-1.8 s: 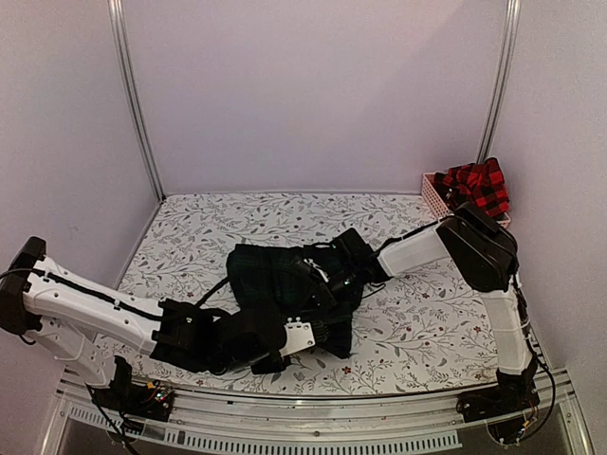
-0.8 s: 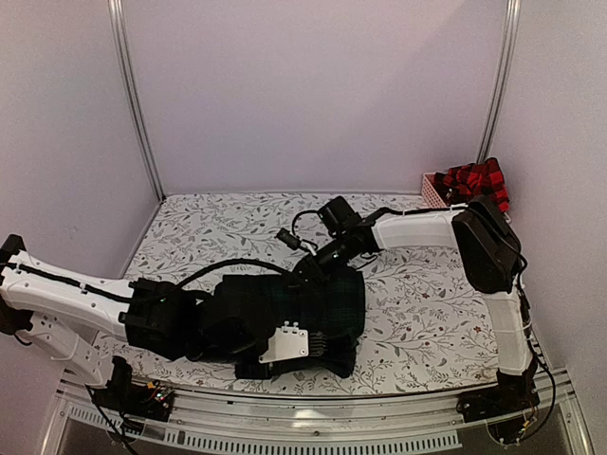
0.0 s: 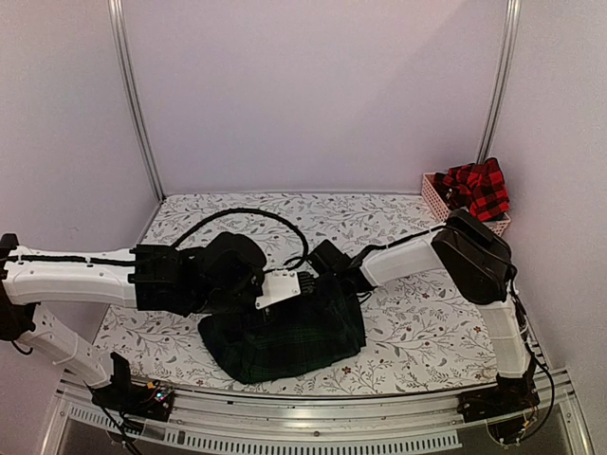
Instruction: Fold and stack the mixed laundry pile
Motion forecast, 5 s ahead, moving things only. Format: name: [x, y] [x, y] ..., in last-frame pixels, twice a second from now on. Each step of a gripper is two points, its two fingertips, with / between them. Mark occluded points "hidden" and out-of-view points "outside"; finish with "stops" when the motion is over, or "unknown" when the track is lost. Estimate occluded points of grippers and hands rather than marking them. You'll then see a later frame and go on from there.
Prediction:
dark green plaid garment: [284, 332] [286, 334] [286, 334] [286, 335] [286, 335] [286, 334] [285, 327] [283, 319] [285, 302] [285, 302] [285, 292]
robot's left gripper: [280, 297]/[280, 299] [281, 307]/[281, 308] [277, 296]/[281, 309] [237, 234]/[269, 258] [236, 282]/[266, 298] [243, 300]/[261, 306] [244, 302]/[245, 302] [245, 289]/[245, 289] [224, 232]/[245, 231] [259, 293]/[274, 291] [245, 281]/[263, 274]
robot's right gripper: [285, 344]/[286, 338] [301, 295]/[306, 292] [338, 275]/[344, 275] [333, 294]/[335, 288] [308, 291]/[319, 281] [311, 294]/[313, 292] [311, 282]/[312, 281] [311, 292]/[313, 291] [324, 260]/[338, 260] [297, 283]/[305, 286] [311, 286]/[317, 292]

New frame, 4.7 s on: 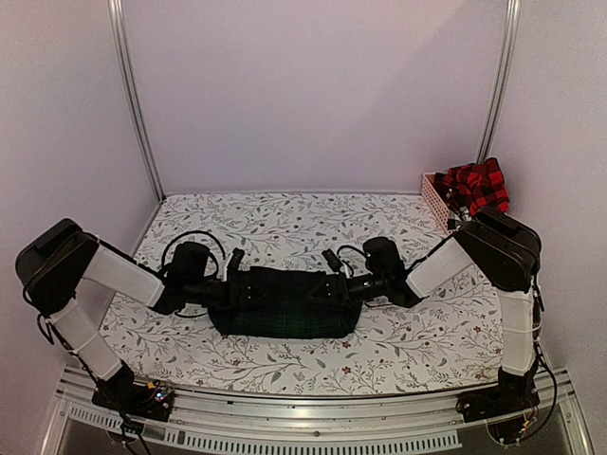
dark green plaid garment: [285, 302] [285, 285] [283, 285] [265, 270] [201, 241] [190, 231] [191, 230] [196, 219] stops
robot's left gripper: [254, 301]/[269, 296] [237, 253]/[267, 250] [263, 276]/[299, 285] [242, 265]/[274, 264] [182, 243]/[210, 238] [166, 230]/[196, 228] [168, 267]/[198, 266] [178, 242]/[206, 243] [192, 230]/[222, 234] [180, 166]/[212, 163] [175, 178]/[208, 173]
robot's right gripper: [307, 298]/[315, 303] [311, 269]/[322, 274] [368, 225]/[389, 226] [379, 231]/[399, 234] [380, 230]/[398, 233] [380, 229]/[395, 233] [379, 229]/[393, 233] [378, 231]/[390, 235] [385, 218]/[400, 223] [457, 160]/[482, 170] [481, 149]/[508, 159]

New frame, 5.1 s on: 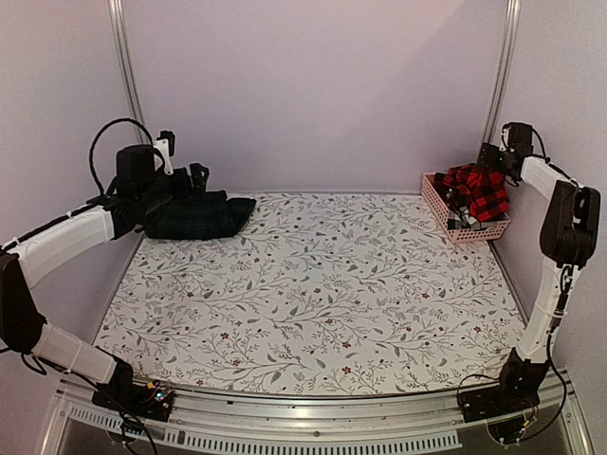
red and black plaid shirt: [477, 190] [475, 189] [433, 162] [391, 134] [354, 124] [339, 195] [323, 265] [320, 282] stops
black and white checked cloth: [462, 218] [462, 218] [461, 222] [460, 227] stops
robot's left gripper: [175, 176]/[208, 172] [175, 173]/[208, 169] [179, 179]/[212, 174] [179, 178]/[211, 172] [175, 176]/[207, 168] [188, 186]/[220, 182] [225, 256]/[251, 257] [256, 294]/[279, 306] [320, 332]/[330, 353] [339, 339]/[342, 345] [324, 320]/[324, 320]
robot's right gripper: [480, 154]/[507, 163] [487, 175]/[489, 175] [502, 106]/[503, 107] [450, 57]/[452, 57] [387, 32]/[387, 32] [394, 142]/[411, 152] [351, 255]/[365, 249] [351, 328]/[362, 306] [362, 322]/[375, 304] [370, 303]/[386, 287] [364, 302]/[380, 285]

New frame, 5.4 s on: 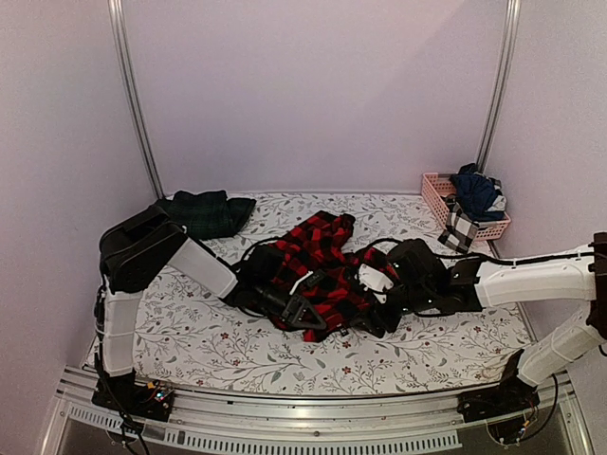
red and black plaid shirt: [323, 276] [325, 274] [321, 271] [320, 269] [322, 268] [323, 266] [327, 266] [334, 266] [341, 262] [347, 258] [348, 255]
robot's left gripper: [324, 326]/[324, 326] [322, 326]/[322, 325] [301, 304]/[304, 301] [260, 252]/[281, 256] [258, 291]/[283, 299] [271, 296]/[275, 297] [283, 302]/[283, 302] [331, 290]/[343, 307] [263, 268]/[285, 280] [280, 282]/[282, 284] [277, 271]/[285, 281]
robot's right gripper: [351, 324]/[365, 299] [360, 325]/[368, 305] [353, 314]/[353, 312] [337, 303]/[338, 301] [337, 292]/[338, 291] [339, 292]/[340, 292] [346, 289]/[348, 288] [389, 219]/[390, 218] [414, 225]/[415, 224] [417, 197]/[419, 196] [405, 190]/[406, 189]

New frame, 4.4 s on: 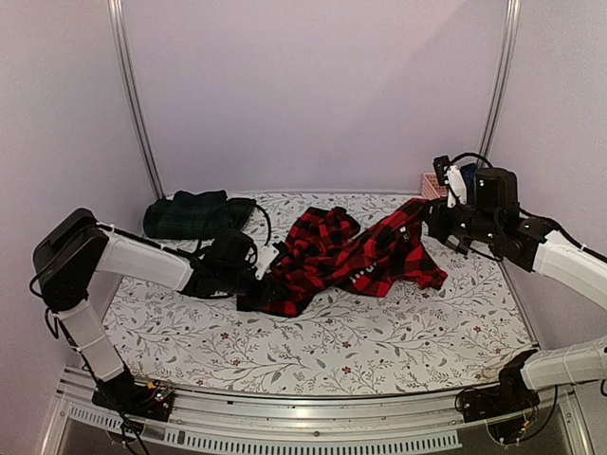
red and black plaid shirt: [346, 259] [347, 256] [353, 246] [362, 238] [334, 247] [316, 254] [315, 247] [315, 241] [317, 239] [323, 241] [334, 264]
robot's left gripper: [275, 284]/[284, 294] [277, 266]/[283, 274] [277, 280]/[292, 298] [257, 277]/[257, 277] [191, 160]/[192, 160] [226, 115]/[226, 115] [244, 100]/[245, 100] [247, 99]/[247, 99] [246, 97]/[246, 97] [252, 85]/[252, 85] [332, 161]/[332, 161]
robot's right gripper: [418, 207]/[419, 206] [404, 190]/[406, 190] [409, 175]/[411, 175] [417, 163]/[418, 163] [407, 185]/[408, 185] [415, 269]/[436, 266] [383, 244]/[399, 232] [323, 313]/[336, 291] [308, 313]/[321, 293] [301, 300]/[301, 299] [369, 269]/[369, 267]

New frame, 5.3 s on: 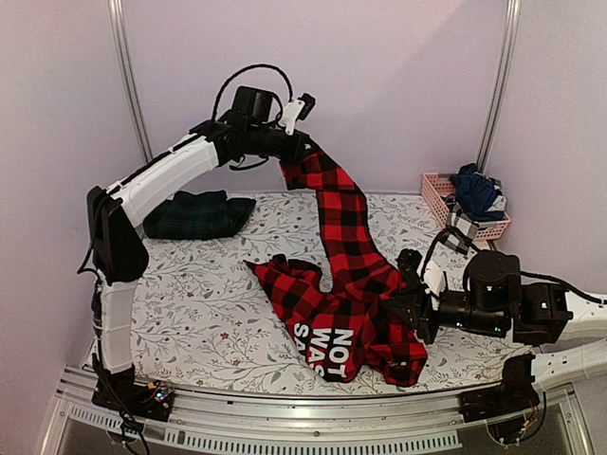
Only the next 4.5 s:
red and black plaid shirt: [341, 288] [340, 273] [339, 257] [337, 244] [336, 239] [346, 255] [378, 294] [394, 297] [393, 306] [372, 258]
robot's left gripper: [316, 148]/[316, 149] [319, 104]/[320, 104] [317, 91]/[317, 92] [290, 61]/[290, 61] [286, 60]/[285, 60] [286, 53]/[286, 53] [262, 209]/[286, 214] [258, 212]/[279, 217] [286, 247]/[302, 252] [253, 222]/[254, 222]
robot's right gripper: [381, 302]/[383, 297] [382, 305]/[408, 283] [395, 258]/[423, 246] [386, 255]/[403, 233] [378, 273]/[378, 257] [380, 264]/[380, 264] [437, 216]/[437, 216] [440, 227]/[440, 226] [434, 245]/[435, 245] [426, 187]/[427, 187]

